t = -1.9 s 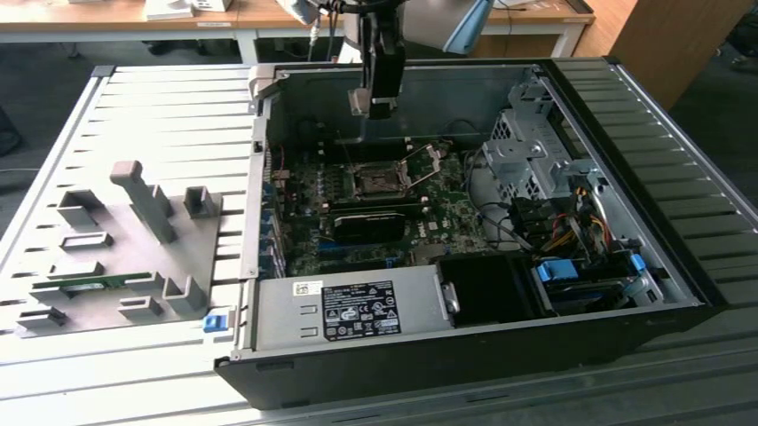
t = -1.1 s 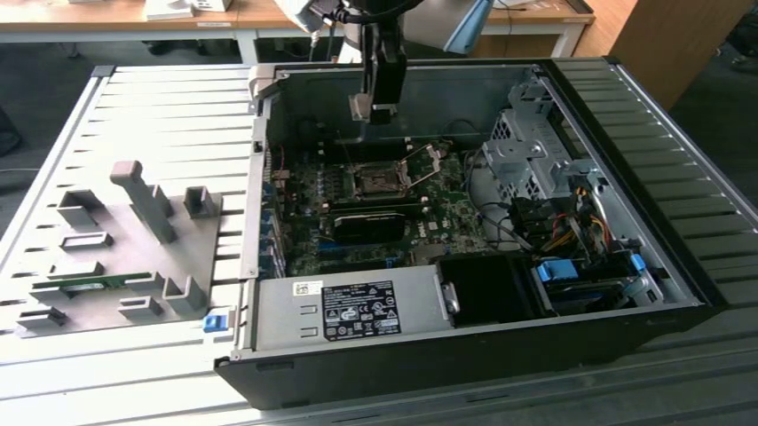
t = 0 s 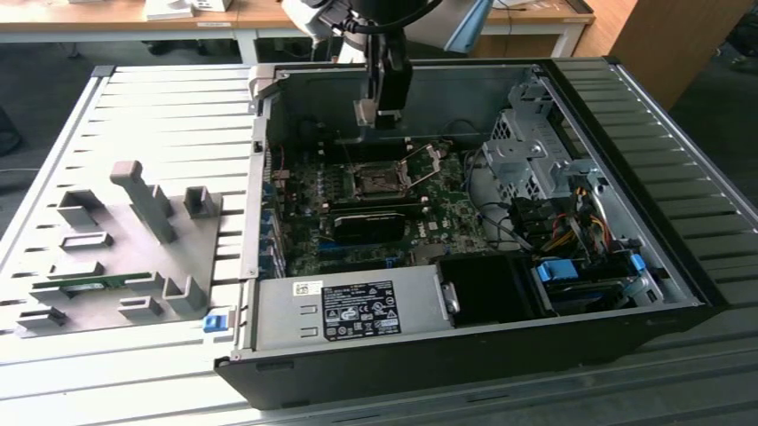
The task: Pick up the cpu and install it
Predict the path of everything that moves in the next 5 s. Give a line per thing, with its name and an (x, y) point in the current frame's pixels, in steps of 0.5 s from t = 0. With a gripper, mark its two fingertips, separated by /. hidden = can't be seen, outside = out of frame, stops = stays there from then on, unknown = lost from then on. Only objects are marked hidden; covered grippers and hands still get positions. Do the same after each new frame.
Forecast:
CPU with gray holder: (375, 112) (377, 115) (379, 116) (380, 117) (381, 118) (381, 121) (381, 124) (380, 127) (380, 130) stops
gripper: (385, 137)/(378, 112) (388, 138)/(382, 114) (390, 140)/(384, 115) (393, 139)/(386, 115) (394, 141)/(387, 117) (393, 144)/(386, 121) (392, 145)/(385, 122) (392, 148)/(385, 125) (392, 151)/(385, 128) stops

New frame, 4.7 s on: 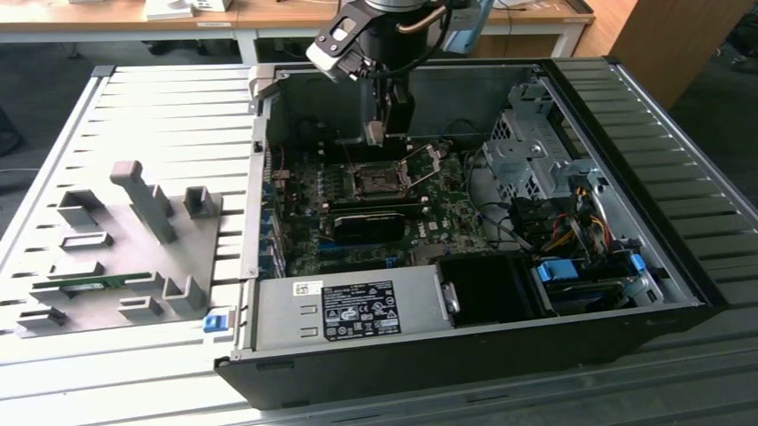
CPU with gray holder: (379, 134) (379, 136) (379, 138) (379, 139) (379, 141) (379, 144) stops
gripper: (392, 154)/(386, 131) (392, 156)/(386, 133) (392, 158)/(385, 135) (392, 159)/(385, 137) (392, 161)/(385, 138) (391, 163)/(385, 141) (391, 166)/(385, 143) stops

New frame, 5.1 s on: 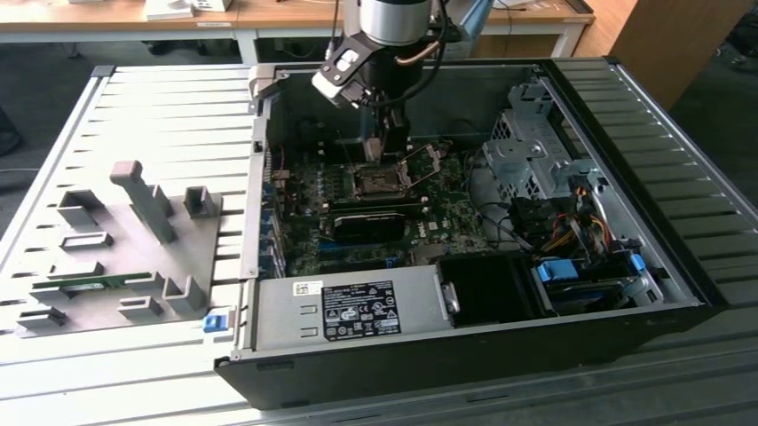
CPU with gray holder: (378, 150) (378, 154) (378, 157) (378, 158) (378, 159) (378, 160) (378, 162) (378, 163) stops
gripper: (390, 170)/(384, 148) (390, 174)/(384, 152) (390, 177)/(384, 155) (390, 178)/(384, 157) (390, 179)/(384, 158) (390, 180)/(384, 158) (390, 181)/(384, 159) stops

